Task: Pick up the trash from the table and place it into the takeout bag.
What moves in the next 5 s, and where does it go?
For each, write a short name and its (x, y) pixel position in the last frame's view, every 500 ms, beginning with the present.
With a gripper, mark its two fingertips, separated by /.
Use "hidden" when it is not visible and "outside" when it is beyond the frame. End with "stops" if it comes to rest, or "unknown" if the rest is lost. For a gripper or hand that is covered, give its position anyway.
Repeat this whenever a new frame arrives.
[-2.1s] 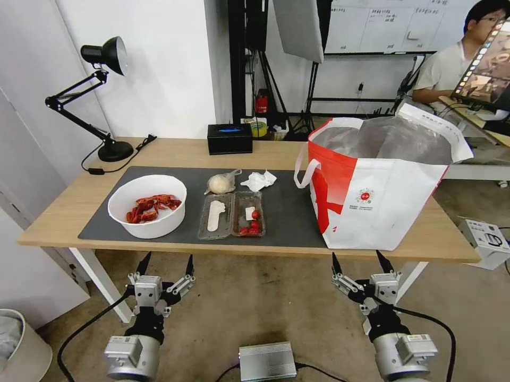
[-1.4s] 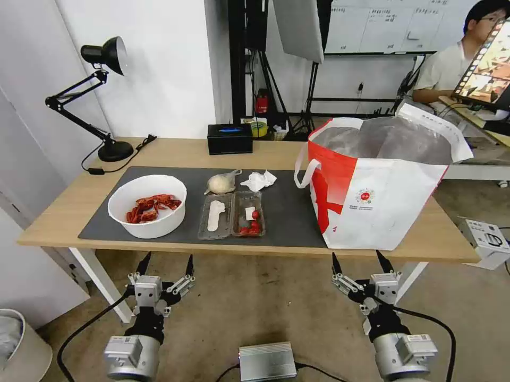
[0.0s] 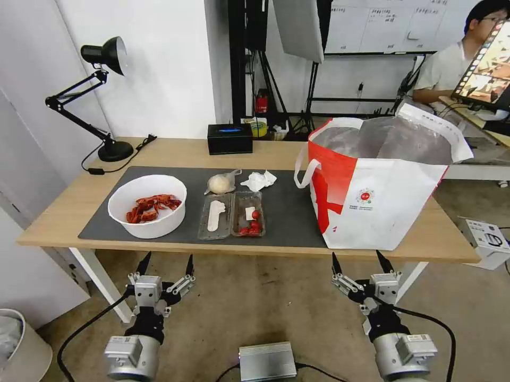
robot's left gripper: (149, 255)/(192, 257) (149, 255)/(192, 257) (158, 260)/(197, 262) (162, 264)/(196, 265) (163, 262)/(197, 264) (167, 253)/(200, 254) (187, 244)/(213, 236) (206, 247)/(225, 227) (213, 246)/(229, 221) (221, 244)/(236, 219) (219, 245)/(234, 220)
robot's right gripper: (377, 253)/(334, 255) (377, 253)/(334, 255) (382, 258)/(340, 260) (390, 259)/(348, 262) (392, 257)/(350, 261) (391, 255)/(349, 259) (391, 252)/(349, 256) (391, 254)/(349, 258) (391, 256)/(349, 259) stops

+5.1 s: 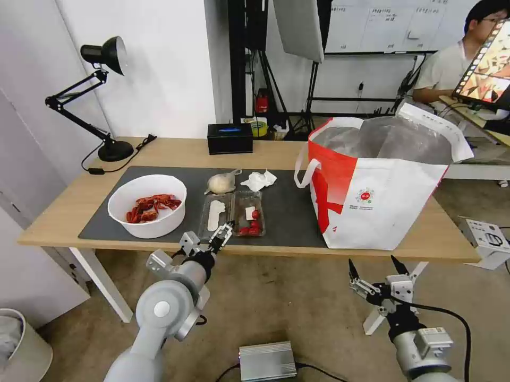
clear plastic clamshell box: (232, 215) (232, 215) (232, 215) (232, 212) (238, 208) (243, 209) (246, 212) stops
robot's left gripper: (219, 246)/(234, 221) (217, 244)/(233, 220) (214, 239)/(229, 216) (213, 231)/(228, 209) (220, 223)/(239, 205) (225, 223)/(251, 214) (234, 222)/(262, 220) (230, 215)/(248, 219) (236, 213)/(237, 213) (240, 213)/(240, 213) (246, 217)/(246, 217)
robot's right gripper: (393, 259)/(350, 262) (393, 260)/(351, 263) (392, 261)/(350, 264) (391, 262)/(349, 264) (390, 262)/(349, 264) (390, 262)/(349, 265) (392, 264)/(351, 266) (375, 258)/(336, 261) (347, 244)/(312, 247) (327, 236)/(295, 234) (316, 231)/(288, 225)

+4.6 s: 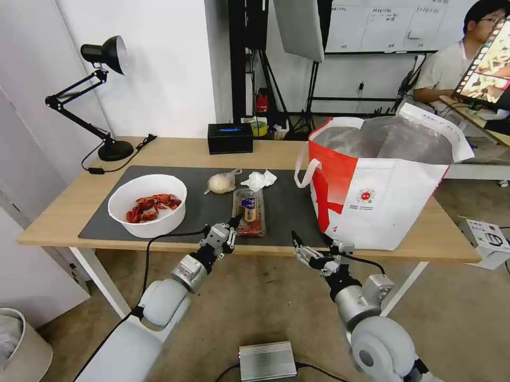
robot's left gripper: (242, 215)/(242, 215) (247, 217)/(247, 217) (247, 218)/(248, 218) (247, 222)/(247, 222) (245, 223)/(245, 223) (246, 223)/(246, 223) (245, 223)/(245, 223) (244, 224)/(244, 224) (241, 222)/(244, 225) (221, 217)/(241, 231) (199, 218)/(230, 235)
robot's right gripper: (324, 236)/(293, 233) (312, 229)/(285, 222) (299, 215)/(274, 205) (278, 208)/(254, 196) (270, 213)/(248, 199) (264, 215)/(244, 200) (256, 214)/(244, 205) (252, 212)/(251, 212) stops

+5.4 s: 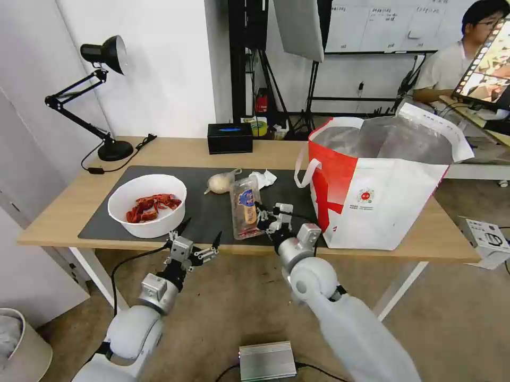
clear plastic clamshell box: (247, 208) (267, 192) (298, 175) (338, 137) (395, 97) (415, 97) (412, 111) (403, 123) (394, 134) hidden hidden
robot's left gripper: (188, 220)/(221, 233) (181, 221)/(215, 232) (177, 228)/(211, 238) (170, 231)/(206, 241) (172, 229)/(208, 239) (169, 227)/(206, 237) (171, 226)/(207, 236) (172, 226)/(208, 236) (172, 226)/(208, 236) (172, 225)/(208, 235) (166, 223)/(203, 232)
robot's right gripper: (258, 202)/(258, 202) (276, 188)/(276, 188) (311, 177)/(311, 177) (355, 135)/(355, 135) (421, 88)/(421, 88) (435, 95)/(435, 94) (431, 113)/(431, 112) (423, 119)/(423, 119) (414, 132)/(413, 131) (418, 142)/(408, 123) (417, 118)/(397, 96)

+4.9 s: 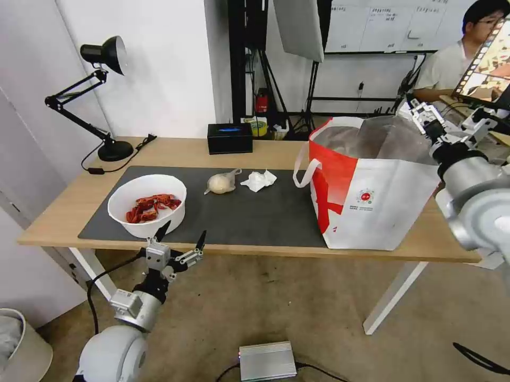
robot's left gripper: (169, 223)/(206, 232) (166, 228)/(202, 236) (161, 229)/(197, 236) (151, 229)/(187, 234) (145, 229)/(182, 233) (144, 231)/(181, 236) (149, 233)/(185, 238) (153, 235)/(189, 240) (152, 233)/(187, 238) (151, 237)/(187, 243) (148, 240)/(184, 245)
robot's right gripper: (425, 123)/(408, 97) (372, 145)/(341, 140) (359, 172)/(325, 174) (349, 194)/(314, 199) (352, 212)/(314, 218) (356, 231)/(316, 235) (356, 240)/(316, 242) (356, 245)/(316, 246) (343, 248)/(306, 250) (322, 226)/(288, 229) (298, 211)/(266, 215)

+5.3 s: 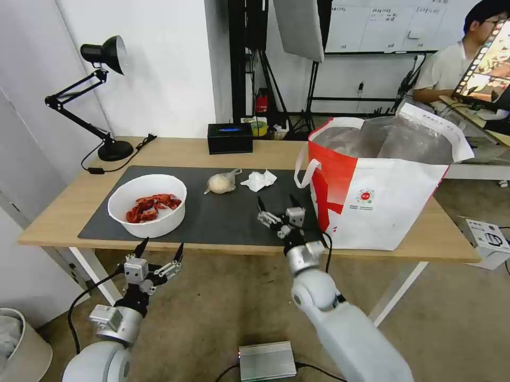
robot's left gripper: (147, 239)/(183, 245) (148, 239)/(183, 244) (152, 239)/(187, 244) (153, 239)/(188, 244) (154, 240)/(189, 244) (154, 241)/(189, 245) (157, 242)/(191, 246) (156, 243)/(191, 247) (156, 244)/(191, 247) (152, 244)/(187, 248) (148, 246)/(184, 250)
robot's right gripper: (290, 197)/(260, 200) (277, 176)/(248, 178) (274, 163)/(246, 165) (270, 170)/(243, 172) (269, 173)/(243, 174) (269, 180)/(243, 181) (266, 181)/(250, 181) (256, 182)/(255, 182) (256, 176)/(256, 176) (250, 175)/(250, 175) (256, 188)/(256, 188)

